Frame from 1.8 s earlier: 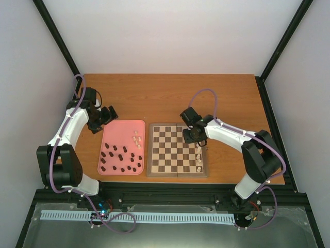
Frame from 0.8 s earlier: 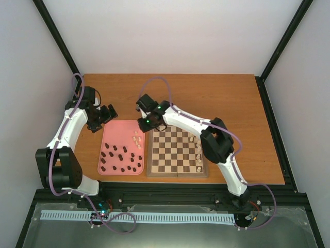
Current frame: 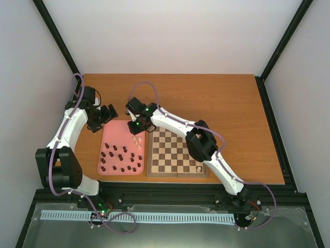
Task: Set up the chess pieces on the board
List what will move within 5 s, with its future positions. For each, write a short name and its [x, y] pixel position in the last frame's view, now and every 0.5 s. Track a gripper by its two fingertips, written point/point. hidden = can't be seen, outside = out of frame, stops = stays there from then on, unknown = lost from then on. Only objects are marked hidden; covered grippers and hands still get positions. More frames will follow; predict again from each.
robot's right gripper: [131, 133]/[136, 130] [133, 134]/[137, 132] [135, 132]/[135, 132] [139, 124]/[139, 123] [175, 132]/[175, 132] [187, 144]/[188, 144] [189, 144]/[190, 143] stops

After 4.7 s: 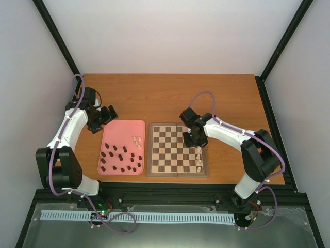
robot's right gripper: [191, 144]/[192, 144] [190, 143]/[192, 143] [189, 143]/[193, 143] [179, 132]/[186, 130] [142, 131]/[150, 128] [136, 140]/[142, 137] [136, 138]/[141, 136] [136, 137]/[141, 135] [138, 138]/[141, 137] [138, 134]/[139, 134] [171, 135]/[173, 135]

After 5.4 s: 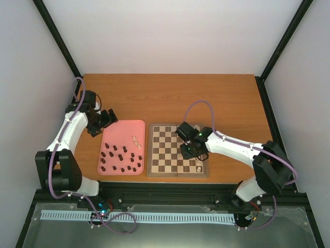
robot's right gripper: [188, 153]/[189, 153] [189, 149]/[191, 148] [190, 148]/[192, 148] [189, 149]/[194, 148] [183, 137]/[188, 136] [145, 132]/[151, 129] [131, 138]/[136, 135] [131, 139]/[135, 137] [132, 139]/[134, 138] [132, 131]/[133, 131] [168, 135]/[170, 135]

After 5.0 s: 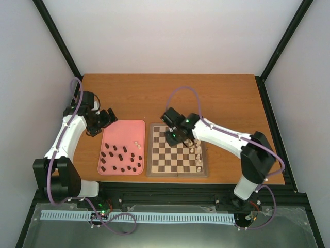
robot's right gripper: [172, 139]/[173, 138] [187, 154]/[188, 153] [190, 153]/[191, 153] [191, 154]/[192, 154] [190, 155]/[193, 154] [185, 148]/[190, 147] [155, 138]/[161, 135] [136, 147]/[142, 143] [135, 149]/[140, 146] [138, 149]/[139, 148] [138, 140]/[139, 139]

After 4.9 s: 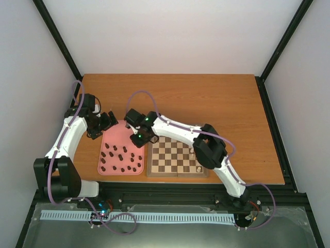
robot's right gripper: [138, 143]/[139, 142] [170, 152]/[172, 151] [189, 163]/[190, 163] [191, 162]/[192, 161] [191, 162]/[193, 161] [189, 161]/[193, 160] [166, 144]/[174, 140] [135, 143]/[141, 139] [133, 145]/[138, 142] [134, 142]/[135, 142] [140, 136]/[141, 135]

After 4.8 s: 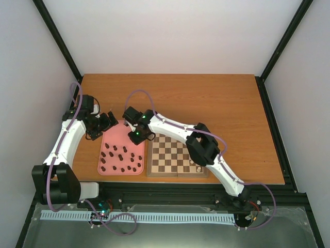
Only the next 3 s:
robot's left gripper: [103, 133]/[118, 123] [102, 133]/[118, 122] [101, 134]/[117, 123] [101, 134]/[117, 124] [101, 134]/[117, 124] [101, 134]/[117, 124] [96, 122]/[112, 112]
robot's right gripper: [136, 141]/[137, 140] [169, 148]/[170, 148] [189, 165]/[190, 165] [191, 166]/[192, 166] [190, 167]/[195, 166] [177, 155]/[195, 149] [161, 116]/[180, 112]

